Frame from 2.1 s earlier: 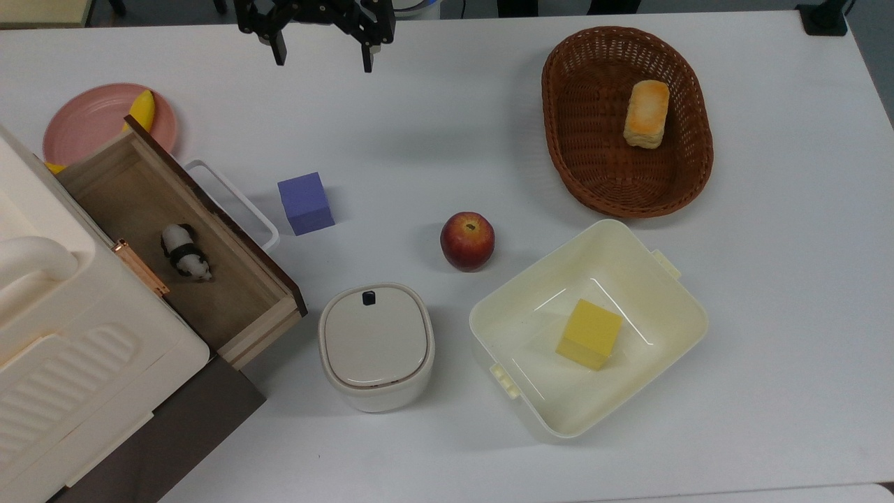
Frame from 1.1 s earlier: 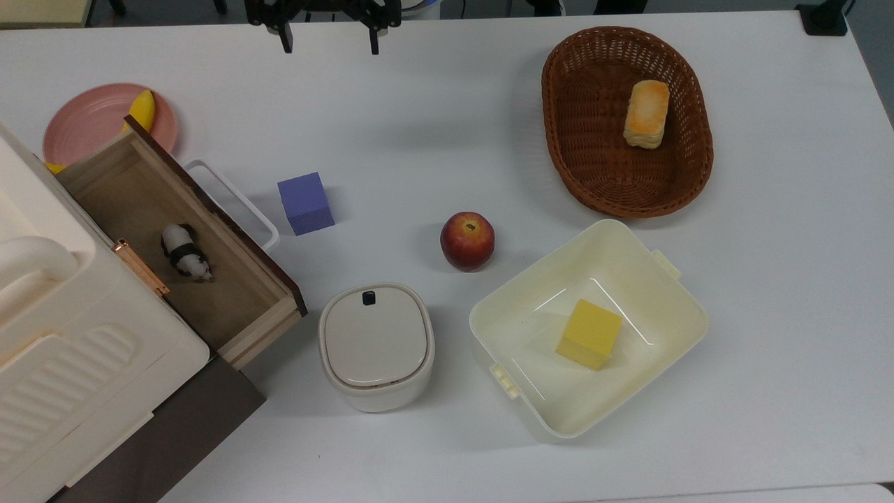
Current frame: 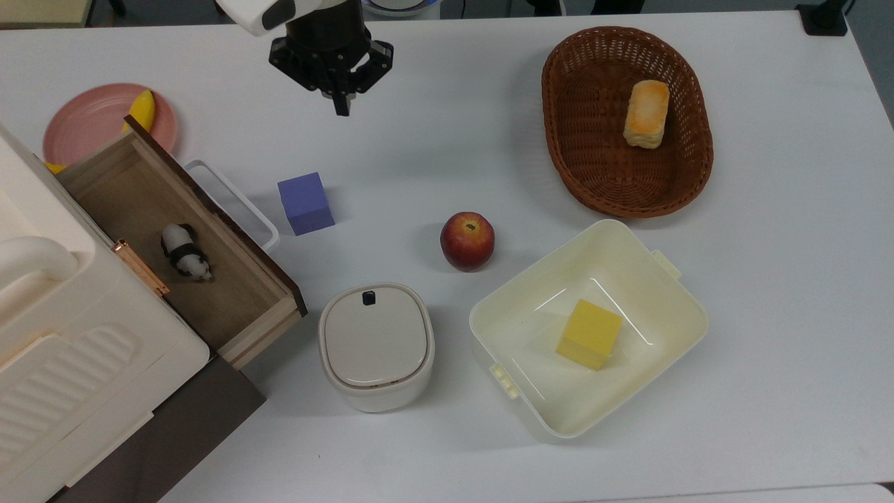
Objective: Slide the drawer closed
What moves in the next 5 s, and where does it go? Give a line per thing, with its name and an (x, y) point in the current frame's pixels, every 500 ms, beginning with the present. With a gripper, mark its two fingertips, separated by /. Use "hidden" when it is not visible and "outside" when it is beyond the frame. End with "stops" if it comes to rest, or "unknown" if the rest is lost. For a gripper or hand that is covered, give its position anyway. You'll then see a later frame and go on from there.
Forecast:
wooden drawer with white handle: (170, 250) (170, 250) (170, 250) (170, 250) (170, 250) (169, 251) (161, 256) (159, 257) (155, 259) (147, 264) (140, 270)
toy panda: (186, 251) (186, 251) (186, 251) (186, 251) (186, 251) (185, 252) (177, 257) (174, 259) (170, 261) (162, 265) (154, 272)
gripper: (345, 110)/(345, 110) (357, 122)/(358, 122) (346, 174)/(347, 174) (328, 210)/(328, 210) (294, 218)/(294, 218) (276, 220)/(277, 220) (261, 223)/(262, 223) (262, 228)/(262, 228) (257, 230)/(258, 230) (248, 232)/(248, 232) (238, 234)/(239, 234)

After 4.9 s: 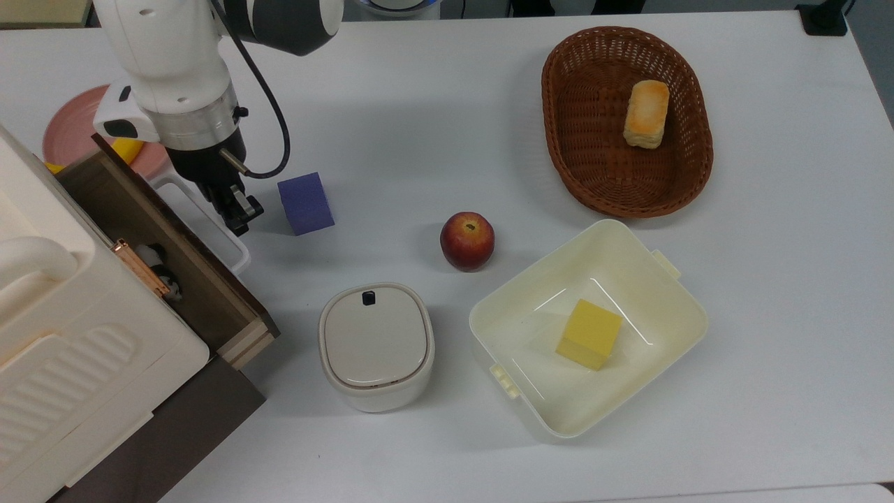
wooden drawer with white handle: (141, 270) (132, 276) (123, 283) (114, 289) (102, 297) (94, 303) stops
gripper: (239, 233)/(240, 233) (232, 238)/(232, 239) (225, 246)/(226, 246) (211, 246)/(211, 246) (196, 251)/(196, 252) (183, 253)/(183, 254) (193, 257)/(193, 257) (314, 279)/(314, 279) (366, 236)/(367, 237) (351, 151)/(387, 162) (308, 95)/(388, 114)

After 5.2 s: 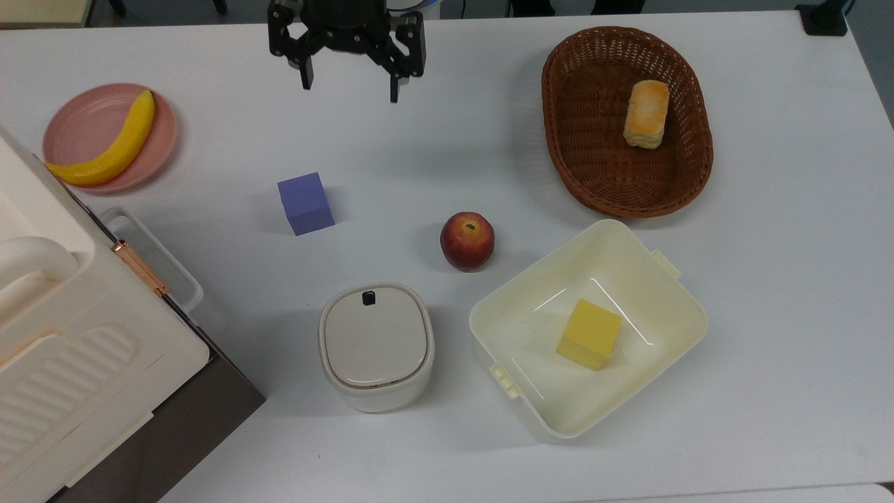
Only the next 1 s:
gripper: (313, 83)/(392, 95) (294, 42)/(373, 51) (288, 32)/(367, 40)

